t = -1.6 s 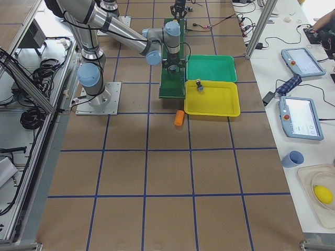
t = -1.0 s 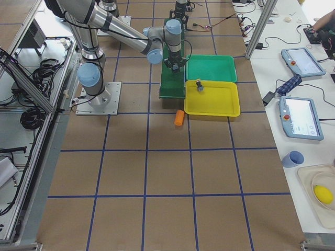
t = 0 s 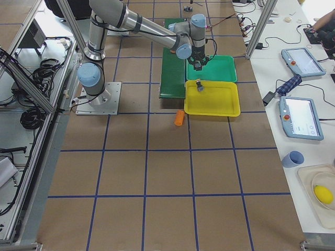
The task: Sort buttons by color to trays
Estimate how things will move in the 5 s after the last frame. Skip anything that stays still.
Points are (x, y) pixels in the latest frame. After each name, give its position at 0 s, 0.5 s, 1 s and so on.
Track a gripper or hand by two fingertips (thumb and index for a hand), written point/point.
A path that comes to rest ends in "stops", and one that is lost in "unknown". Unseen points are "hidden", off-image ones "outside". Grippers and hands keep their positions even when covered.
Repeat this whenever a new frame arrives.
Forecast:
green push button: (198, 66) (197, 70) (197, 74) stops
robot's left gripper: (182, 3)/(189, 6) (184, 5)/(186, 9) (185, 9)/(184, 14) (185, 10)/(184, 14) (185, 7)/(184, 9) (183, 6)/(180, 8) (179, 12)/(176, 14) (179, 19)/(175, 21) (176, 22)/(172, 24) (175, 25)/(171, 26) (183, 13)/(173, 19)
robot's right gripper: (195, 69)/(201, 69) (191, 69)/(202, 70) (177, 69)/(190, 68) (169, 73)/(181, 72) (168, 73)/(182, 71) (168, 71)/(181, 70) (169, 70)/(182, 68) (169, 73)/(182, 72) stops

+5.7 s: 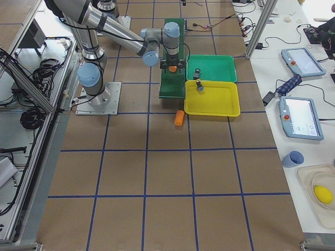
orange cylinder with white print: (173, 66) (173, 68) (173, 69) (173, 71) (174, 73) (174, 75) (174, 76) (173, 78) (173, 80) (173, 82) (173, 84)

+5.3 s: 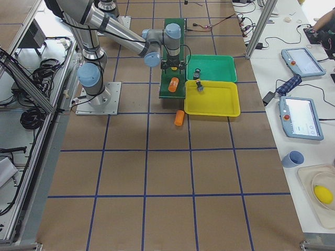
orange cylinder with white print: (173, 85) (173, 87) (173, 88) (172, 92) (169, 103) (165, 113) (163, 117) stops
yellow push button: (174, 66) (174, 67) (174, 69) (177, 71) (188, 76) (200, 81) (205, 86) (206, 90) (207, 94) stops
human hand: (314, 31)/(310, 31) (326, 30)/(323, 29) (319, 31)/(316, 30) (314, 31)/(310, 31) (314, 31)/(310, 31) (314, 31)/(310, 31) (314, 31)/(310, 31) (314, 31)/(310, 31) (314, 31)/(310, 31) outside outside
robot's right gripper: (166, 73)/(179, 73) (166, 73)/(180, 73) (167, 72)/(179, 73) (170, 73)/(176, 73) (175, 70)/(181, 70) (196, 77)/(202, 77) (202, 89)/(209, 88) (192, 73)/(205, 70) (181, 65)/(194, 62) stops

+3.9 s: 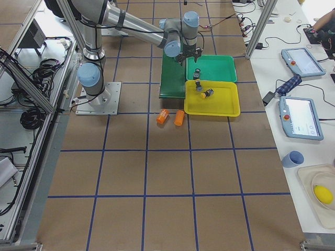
robot's right gripper: (182, 65)/(194, 62) (179, 64)/(192, 61) (179, 65)/(192, 62) (177, 67)/(190, 65) (173, 69)/(187, 69) (169, 71)/(183, 71) (169, 70)/(182, 71) (169, 70)/(183, 70) (170, 70)/(183, 70) (172, 72)/(180, 72) (176, 70)/(181, 70)

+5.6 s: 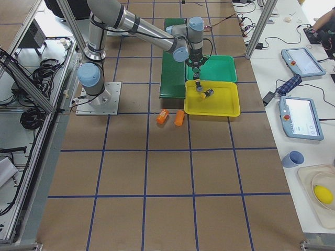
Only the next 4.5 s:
green push button: (196, 68) (194, 71) (192, 74) stops
robot's right gripper: (193, 70)/(198, 70) (190, 68)/(203, 67) (184, 51)/(198, 50) (180, 39)/(194, 41) (177, 33)/(189, 38) (177, 31)/(187, 39) (181, 30)/(189, 38) (181, 32)/(187, 42) (180, 31)/(182, 41) (179, 31)/(179, 41)

